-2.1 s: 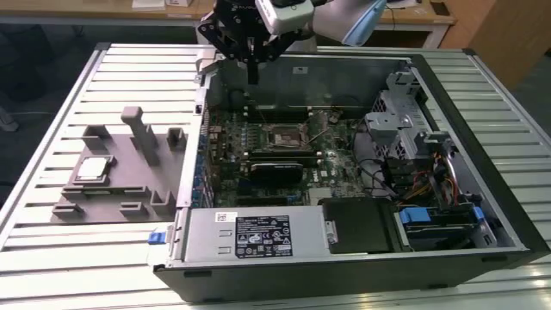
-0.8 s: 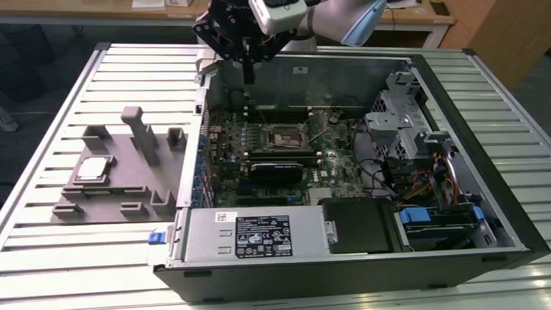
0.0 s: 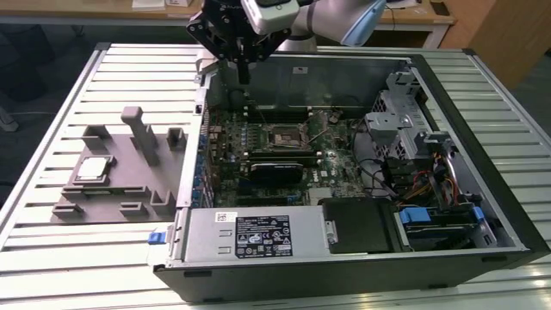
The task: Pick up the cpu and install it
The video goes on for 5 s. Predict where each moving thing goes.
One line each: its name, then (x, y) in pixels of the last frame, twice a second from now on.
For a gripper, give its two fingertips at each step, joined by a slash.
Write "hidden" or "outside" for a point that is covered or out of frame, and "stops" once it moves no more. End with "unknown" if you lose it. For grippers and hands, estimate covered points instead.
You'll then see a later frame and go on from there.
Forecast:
gripper: (245, 81)/(244, 81) (241, 81)/(241, 81) (237, 81)/(237, 81) (233, 81)/(233, 81) (229, 81)/(229, 81) (225, 81)/(225, 81) (221, 81)/(220, 81) (216, 81)/(215, 81) (210, 81)/(210, 81) (203, 81)/(203, 81) (196, 81)/(196, 81)

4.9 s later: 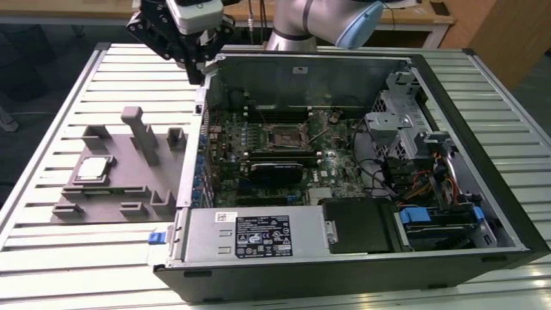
gripper: (197, 81)/(197, 81) (191, 82)/(191, 82) (185, 84)/(185, 83) (178, 84)/(178, 84) (170, 85)/(170, 85) (160, 85)/(160, 85) (150, 86)/(150, 86) (140, 86)/(140, 86) (133, 87)/(132, 87) (125, 89)/(125, 89) (120, 92)/(120, 92)

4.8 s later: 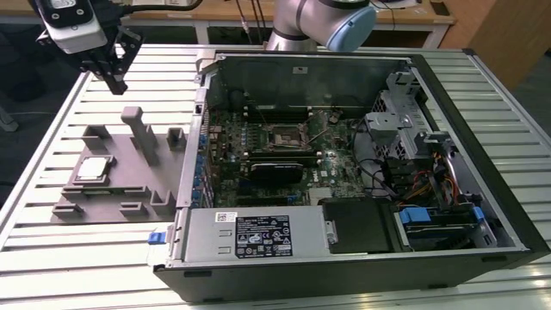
gripper: (122, 91)/(122, 91) (119, 93)/(118, 93) (116, 96)/(116, 96) (112, 99)/(112, 99) (108, 101)/(107, 101) (103, 104)/(103, 104) (99, 107)/(99, 107) (97, 110)/(96, 110) (95, 113)/(94, 113) stops

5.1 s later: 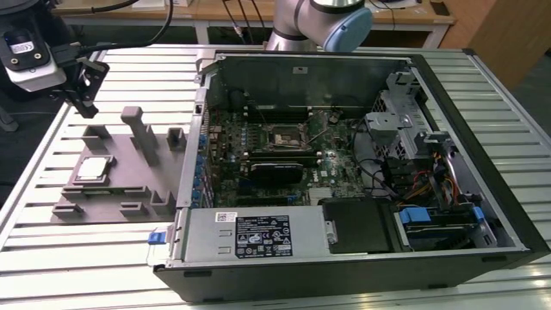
gripper: (93, 114)/(92, 114) (92, 115)/(91, 115) (90, 115)/(89, 115) (89, 116)/(88, 116) (88, 117)/(87, 117) (87, 117)/(86, 117) (85, 118)/(85, 118) (83, 118)/(83, 118) (82, 119)/(82, 119) stops

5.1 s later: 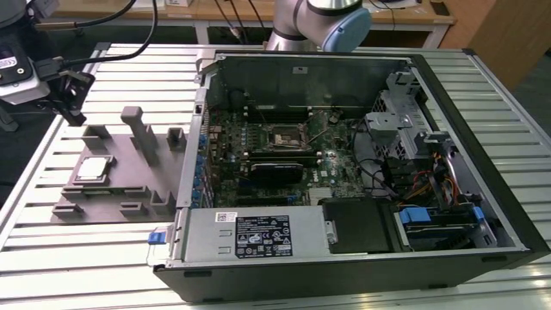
gripper: (81, 122)/(80, 122) (80, 124)/(80, 124) (80, 125)/(80, 125) (80, 125)/(79, 125) (79, 126)/(79, 126) (80, 127)/(79, 127) (79, 128)/(79, 128) (79, 130)/(79, 130) stops

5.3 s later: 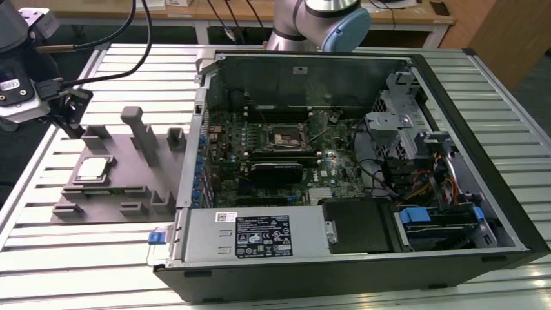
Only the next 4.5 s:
gripper: (80, 134)/(79, 134) (80, 136)/(80, 136) (81, 137)/(81, 137) (83, 140)/(83, 140) (84, 142)/(84, 142) (85, 144)/(85, 144) (86, 146)/(86, 146) (87, 149)/(87, 149) (88, 151)/(88, 151) (88, 154)/(88, 154)

